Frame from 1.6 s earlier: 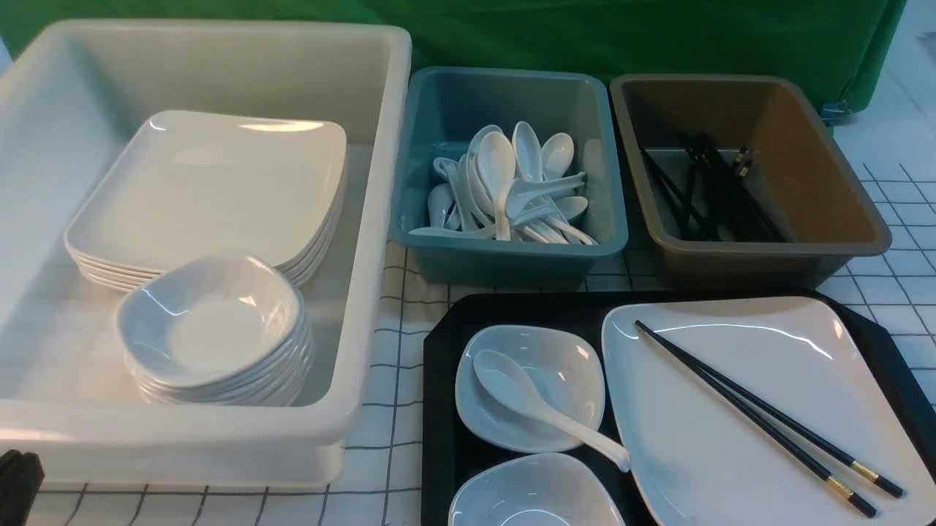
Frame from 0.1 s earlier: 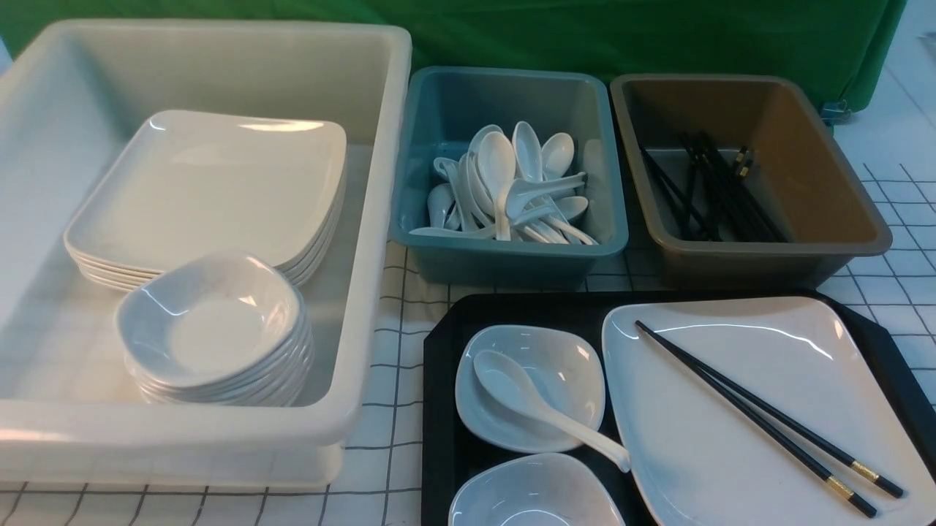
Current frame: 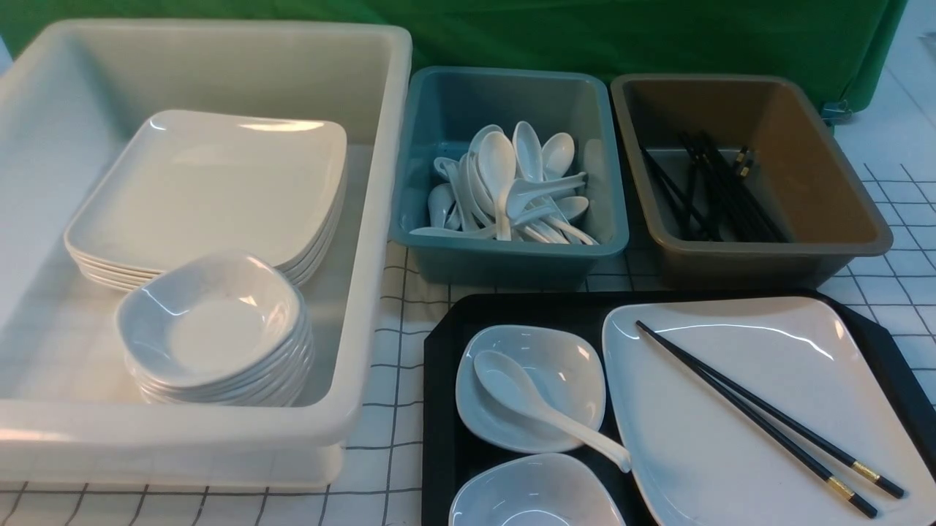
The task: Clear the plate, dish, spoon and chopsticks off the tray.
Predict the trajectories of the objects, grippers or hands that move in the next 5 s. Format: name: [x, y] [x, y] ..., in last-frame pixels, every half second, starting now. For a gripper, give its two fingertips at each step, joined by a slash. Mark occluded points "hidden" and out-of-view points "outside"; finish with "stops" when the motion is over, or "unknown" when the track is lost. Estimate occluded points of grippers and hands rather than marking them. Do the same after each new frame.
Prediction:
pair of black chopsticks: [765, 413] [765, 413] [765, 413] [769, 417] [777, 423] [805, 377] [823, 126] [750, 148] [707, 196] stops
robot's left gripper: outside [15, 204]/[19, 203] [473, 357]/[473, 357] [599, 363]/[599, 363] [598, 371]/[598, 372] [614, 337]/[614, 337] [653, 131]/[653, 131] [558, 219]/[558, 219] [549, 333]/[549, 334] [553, 378]/[568, 424] [555, 372]/[564, 435]
robot's right gripper: outside outside [845, 376]/[848, 375] [749, 429]/[805, 407] [765, 431]/[776, 426] [795, 426]/[807, 419] [824, 80]/[839, 77] [735, 124]/[755, 121] [798, 140]/[803, 139] [844, 275]/[844, 275] [906, 290]/[906, 289]

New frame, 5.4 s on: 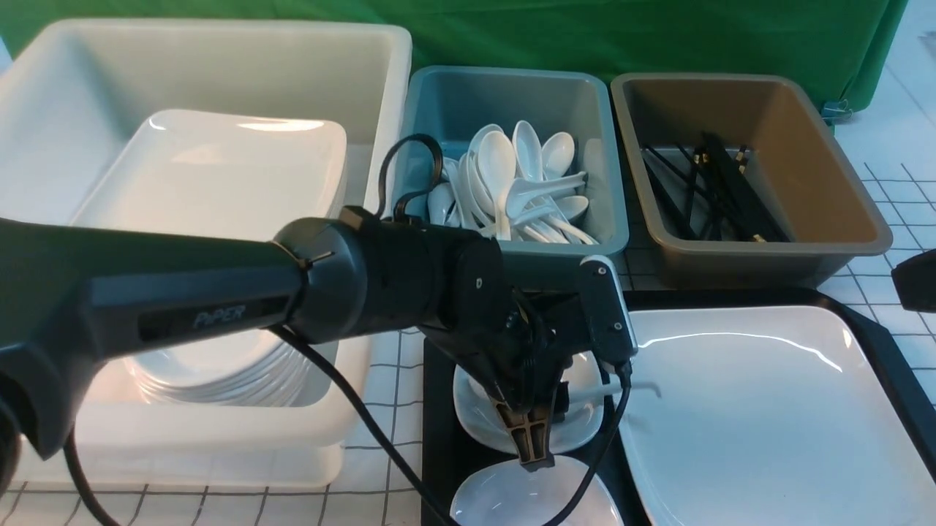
white soup spoon: [563, 394] [600, 156] [535, 142] [491, 200] hidden [480, 216] stops
small white dish: [535, 516] [535, 516] [535, 516] [535, 516] [535, 516] [535, 516] [535, 516] [535, 516] [543, 507] [512, 321] [171, 229]
robot's left gripper: [559, 402]/[562, 413] [596, 162]/[606, 169] [572, 108]/[582, 112] [506, 154]/[550, 168] [528, 307]/[528, 307] [482, 446]/[504, 468] [477, 454]/[515, 502] [486, 488]/[507, 513] [511, 474]/[514, 477] [456, 267]/[460, 268] [105, 226]/[109, 224]
robot's right gripper: [905, 287]/[905, 286] [891, 113]/[892, 113] [904, 57]/[904, 56] [883, 95]/[884, 94] [854, 171]/[854, 171] [848, 287]/[848, 287] [865, 377]/[866, 376] [861, 358]/[861, 357] [859, 345]/[860, 344] [834, 244]/[835, 244] [526, 223]/[526, 222]

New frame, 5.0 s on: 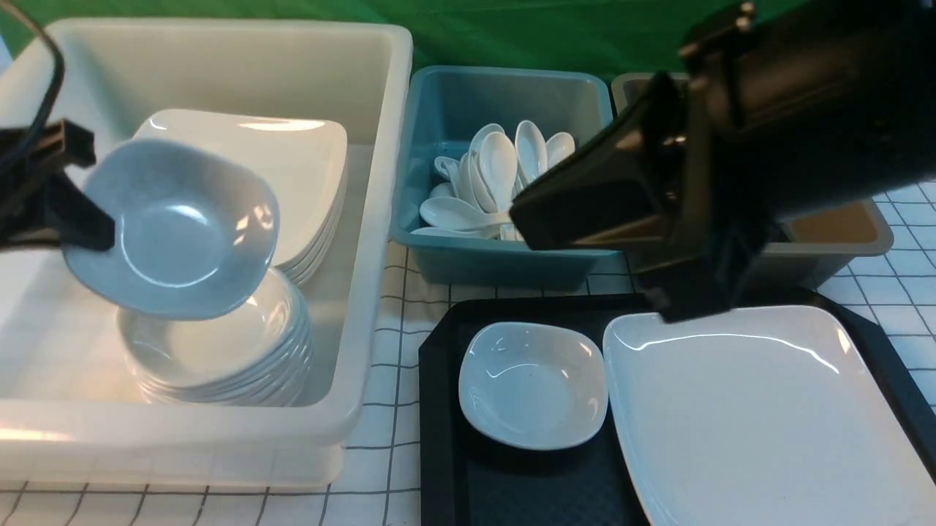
small white dish: [171, 229] [200, 292] [209, 313] stops
small white dish: [532, 386] [532, 386] [532, 386] [532, 386] [532, 386] [522, 358] [447, 151] [165, 184] [197, 302] [208, 307] [209, 307]
robot's left gripper: [105, 226]/[109, 224] [92, 304]/[134, 280] [164, 78]/[174, 75] [568, 341]/[577, 352] [538, 407]/[570, 468] [549, 412]/[555, 424] [552, 191]/[555, 194] [210, 211]/[213, 212] [226, 274]/[259, 292] [468, 218]/[479, 221] [622, 315]/[649, 326]
robot's right gripper: [526, 223]/[526, 222] [483, 225]/[483, 225] [779, 183]/[780, 183] [919, 331]/[920, 331] [917, 329]/[918, 328] [915, 329]/[915, 329] [871, 204]/[871, 203] [542, 191]/[542, 191] [493, 189]/[494, 189] [831, 132]/[831, 131] outside

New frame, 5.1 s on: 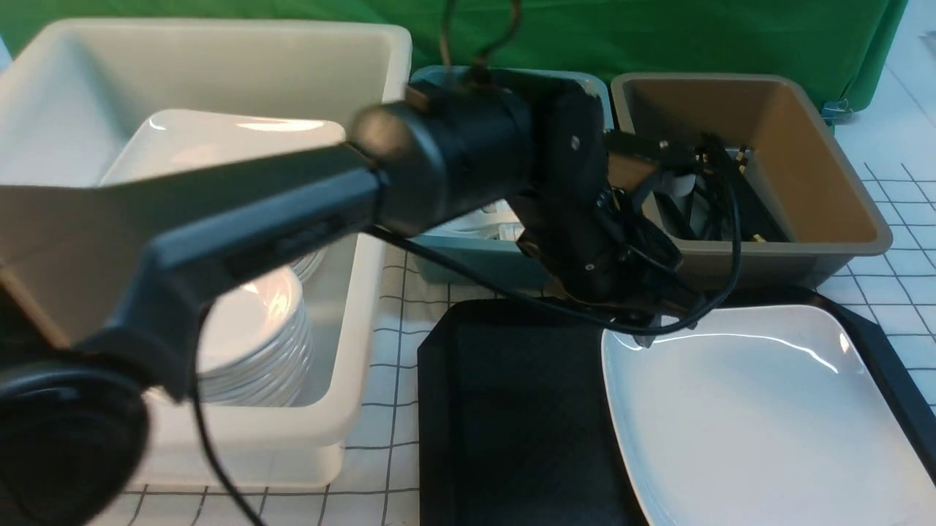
white square plate: [766, 430] [766, 430] [775, 435] [736, 397] [694, 304] [499, 193] [193, 83] [164, 142] [181, 158] [208, 187] [206, 187]
robot's left gripper: [617, 312]/[657, 330] [597, 319]/[647, 342] [631, 338]/[649, 344] [652, 277]/[657, 279] [655, 140]/[659, 142] outside outside [17, 127]/[19, 124] [27, 159]/[38, 147] outside/[45, 132] outside
robot's right gripper: outside outside outside outside outside outside [634, 50]/[634, 50] [460, 15]/[460, 14] [448, 29]/[448, 28] [446, 26]/[447, 25] outside

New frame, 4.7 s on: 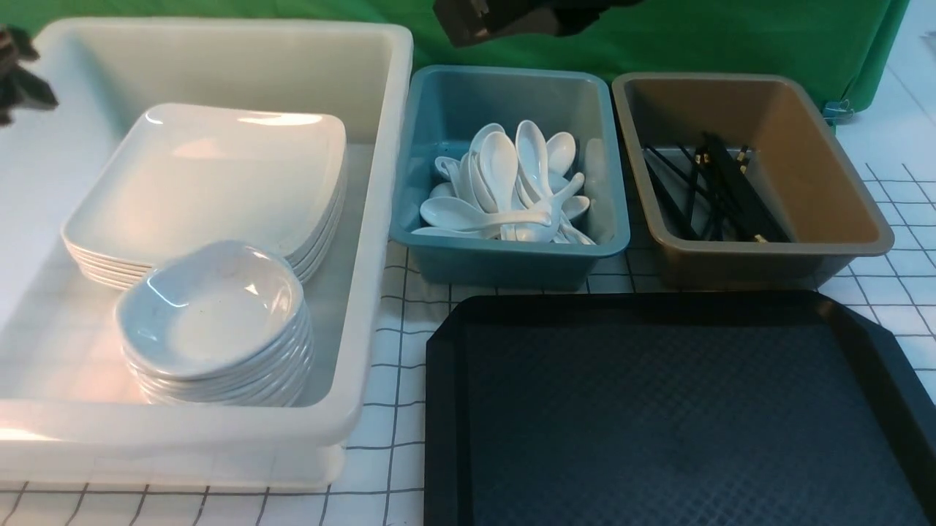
robot's left gripper: [18, 99]/[53, 83] outside [138, 343]/[139, 343] [135, 398]/[135, 398] [132, 397]/[133, 397] [88, 372]/[89, 372] outside [18, 461]/[20, 462] stops
robot's right gripper: [457, 21]/[458, 20] outside outside outside outside outside outside outside outside outside outside

